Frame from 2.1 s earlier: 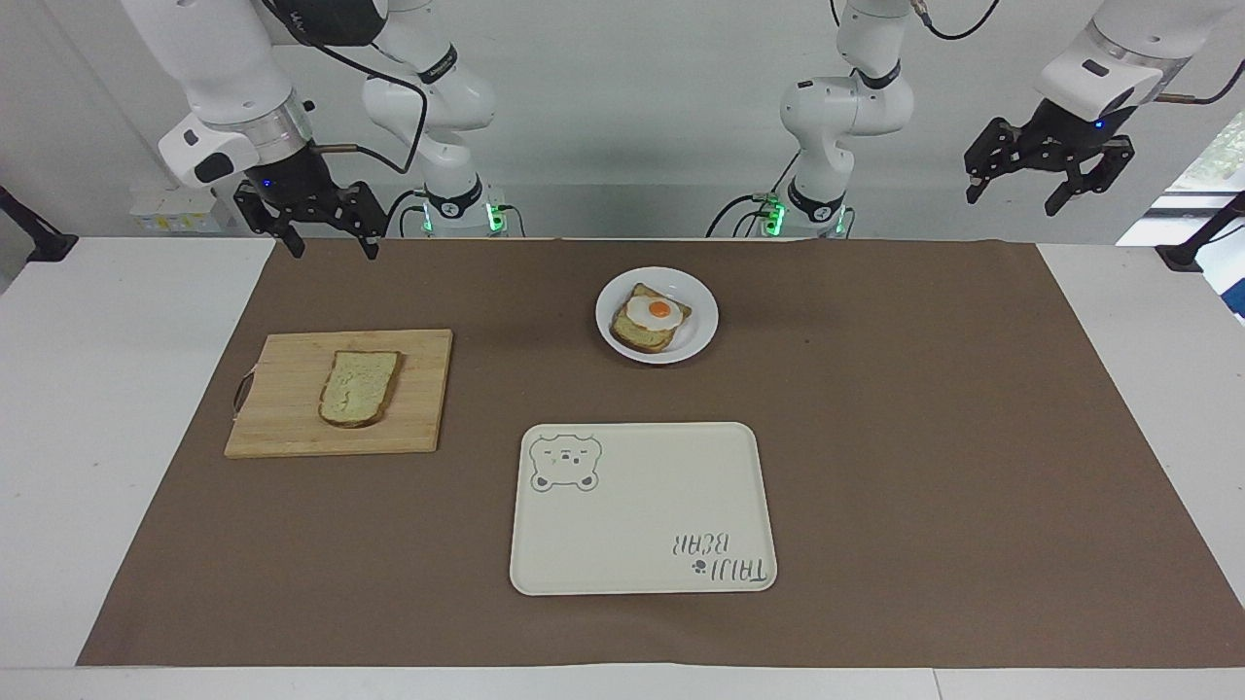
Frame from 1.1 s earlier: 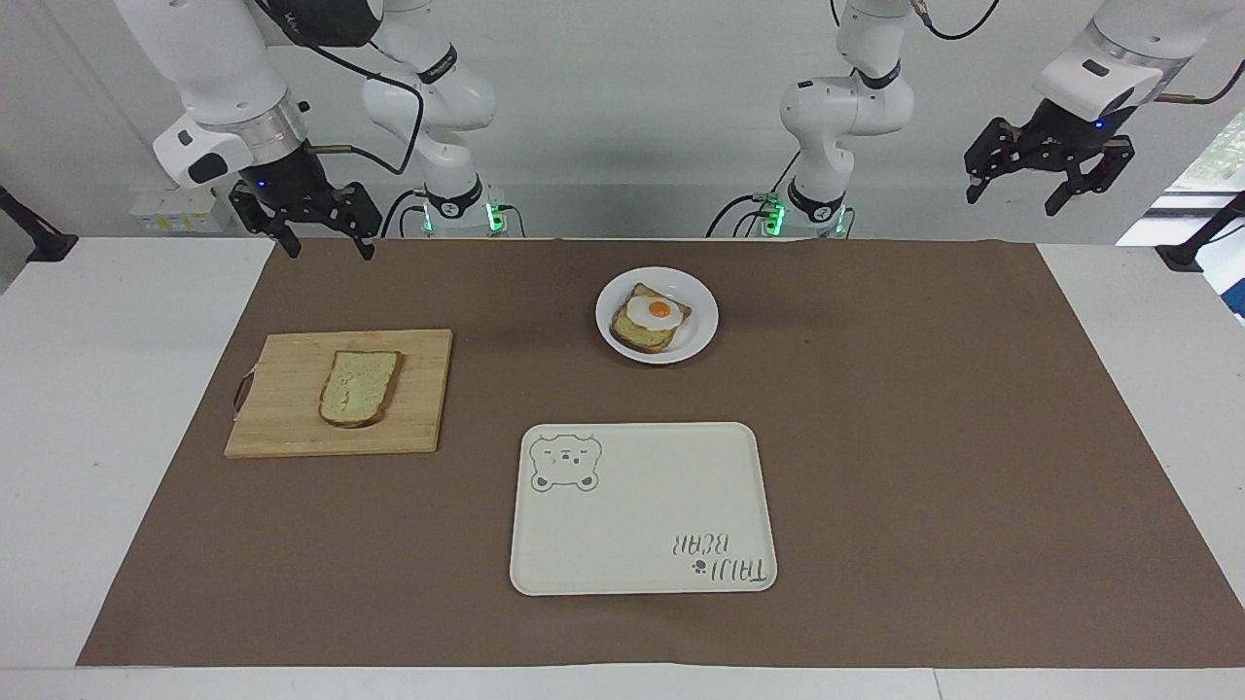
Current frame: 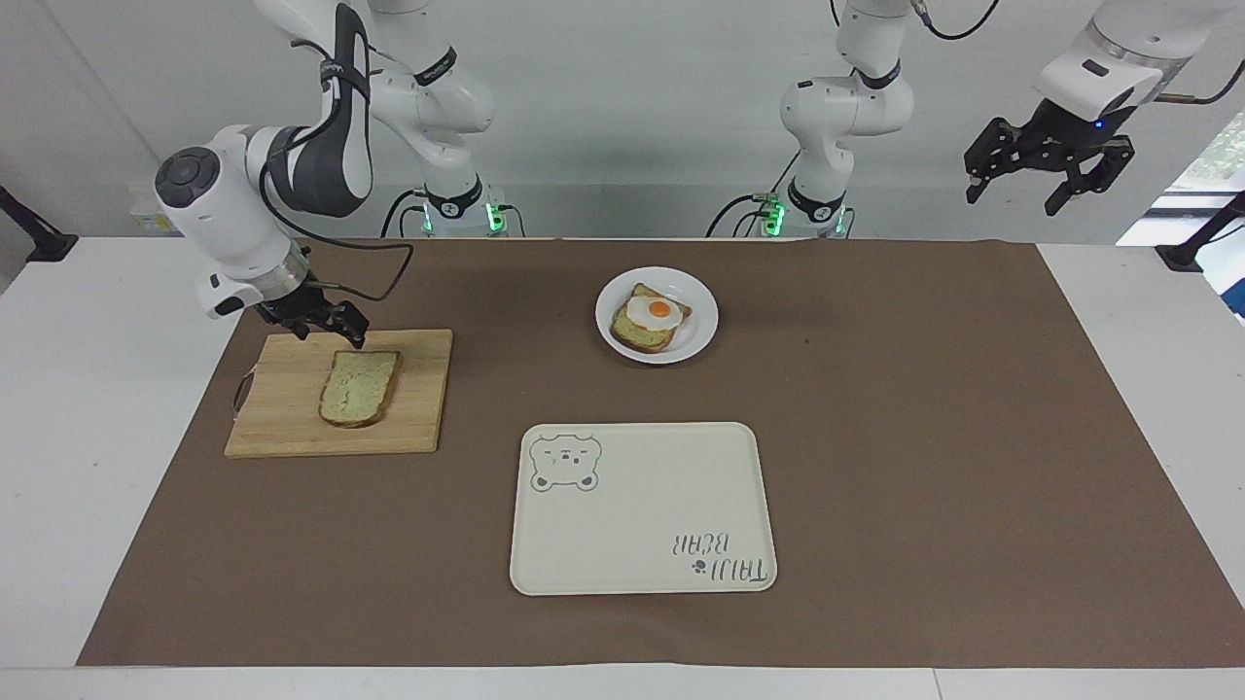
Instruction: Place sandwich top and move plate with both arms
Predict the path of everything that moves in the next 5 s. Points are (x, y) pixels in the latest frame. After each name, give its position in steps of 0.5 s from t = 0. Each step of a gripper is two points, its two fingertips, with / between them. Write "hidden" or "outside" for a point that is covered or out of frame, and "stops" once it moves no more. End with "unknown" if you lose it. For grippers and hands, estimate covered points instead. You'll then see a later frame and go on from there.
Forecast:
plain bread slice: (360, 387) (360, 387) (360, 387) (362, 386) (369, 382) (418, 359) (511, 346) (603, 336) (642, 325) (648, 316) (653, 315)
robot's right gripper: (307, 334)/(359, 342) (294, 367)/(347, 367) (314, 385)/(355, 383) (336, 388)/(342, 388) (337, 379)/(341, 379) (390, 356)/(394, 355) (476, 347)/(479, 346) (590, 336)/(594, 335) (625, 317)/(629, 317) (629, 303)/(633, 304) (628, 303)/(633, 305)

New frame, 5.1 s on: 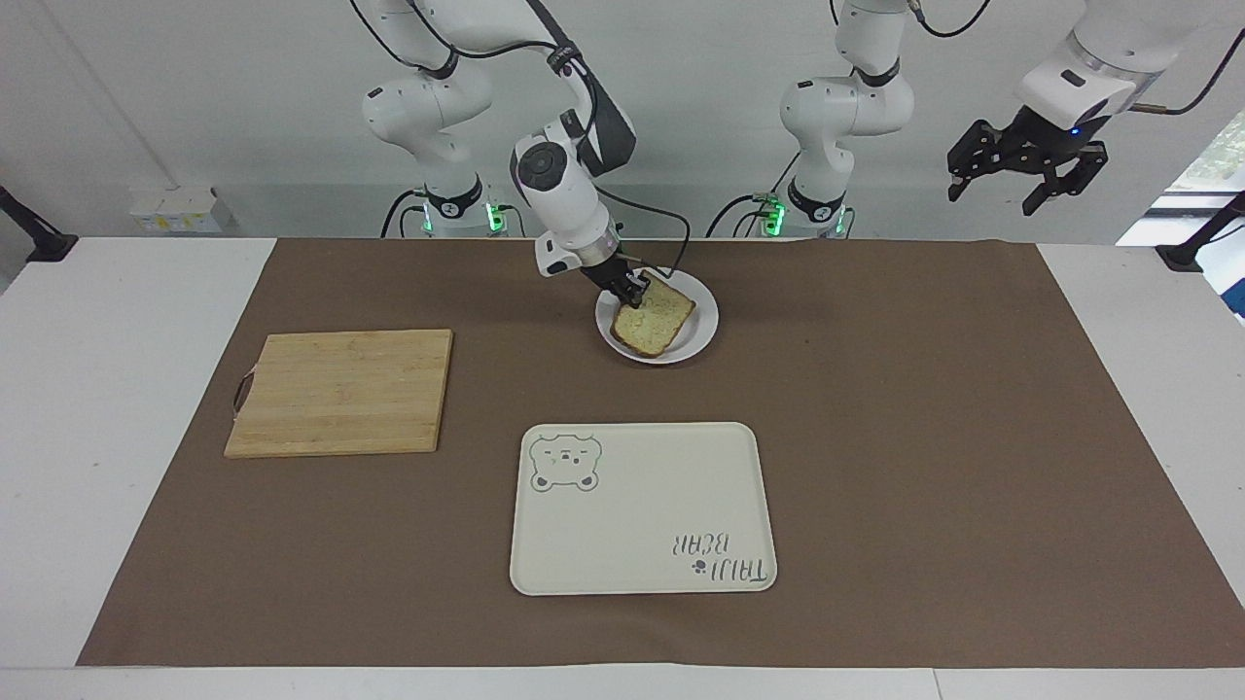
plain bread slice: (654, 315) (654, 317) (654, 317) (654, 317) (654, 317) (654, 317) (654, 317) (653, 317) (651, 318) (671, 326) (693, 385)
round white plate: (656, 315) (656, 315) (656, 315) (656, 315) (656, 315) (656, 315) (656, 315) (655, 315) (655, 316) (674, 323) (692, 379)
toast with fried egg: (652, 319) (652, 319) (652, 319) (652, 319) (652, 319) (652, 319) (652, 319) (651, 319) (649, 320) (668, 329) (688, 388)
robot's left gripper: (955, 195)/(1025, 208) (928, 195)/(991, 211) (865, 236)/(915, 258) (795, 279)/(831, 299) (751, 308)/(775, 326) (717, 315)/(733, 331) (704, 316)/(717, 329) (697, 316)/(703, 322) (698, 318)/(699, 319) (720, 325)/(721, 326) (745, 370)/(746, 371)
robot's right gripper: (628, 302)/(636, 305) (608, 280)/(646, 296) (569, 278)/(608, 297) (485, 283)/(535, 292) (353, 294)/(418, 293) (280, 250)/(350, 253) stops

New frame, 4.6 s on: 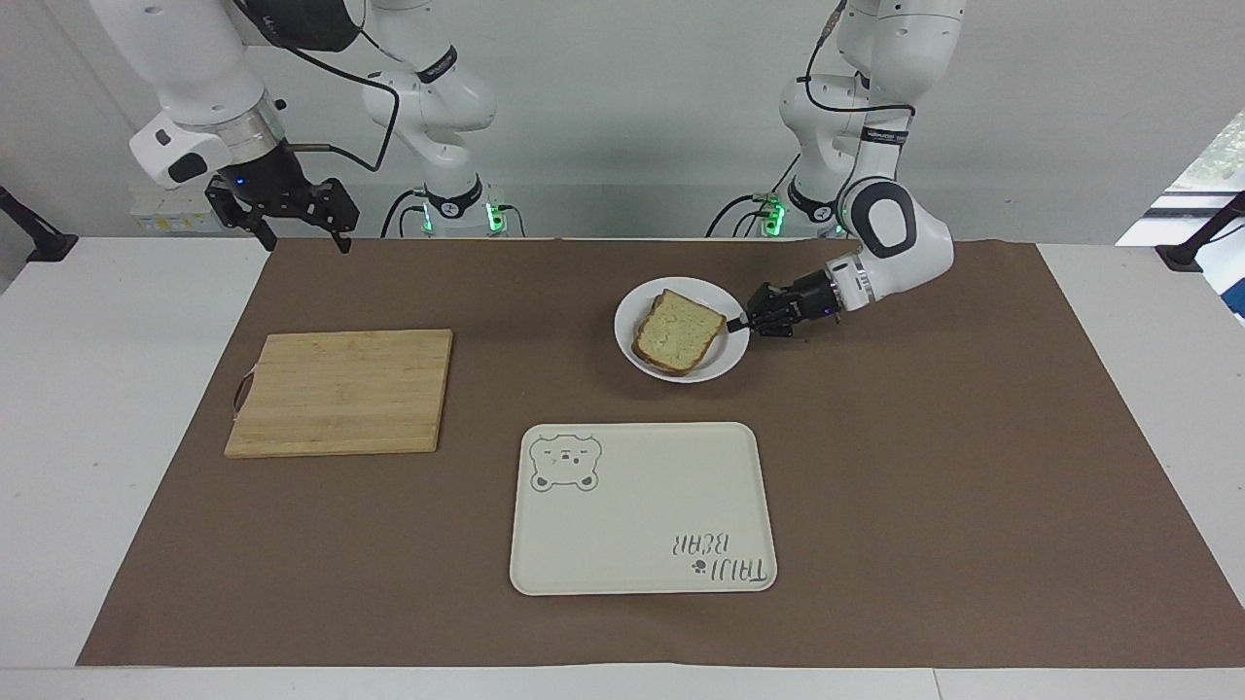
plain bread slice: (679, 331) (698, 408) (670, 468) (644, 515) stops
round white plate: (681, 329) (696, 400) (670, 457) (646, 501) stops
toast with fried egg: (675, 334) (692, 410) (666, 469) (642, 515) stops
robot's left gripper: (731, 333)/(732, 335) (748, 391)/(749, 392) (713, 453)/(714, 453) (696, 479)/(698, 479) (685, 478)/(696, 480) (721, 482)/(759, 491) (836, 449)/(889, 463) (979, 344)/(1051, 355) (1009, 267)/(1083, 279) (1011, 224)/(1085, 237) (988, 227)/(1065, 238)

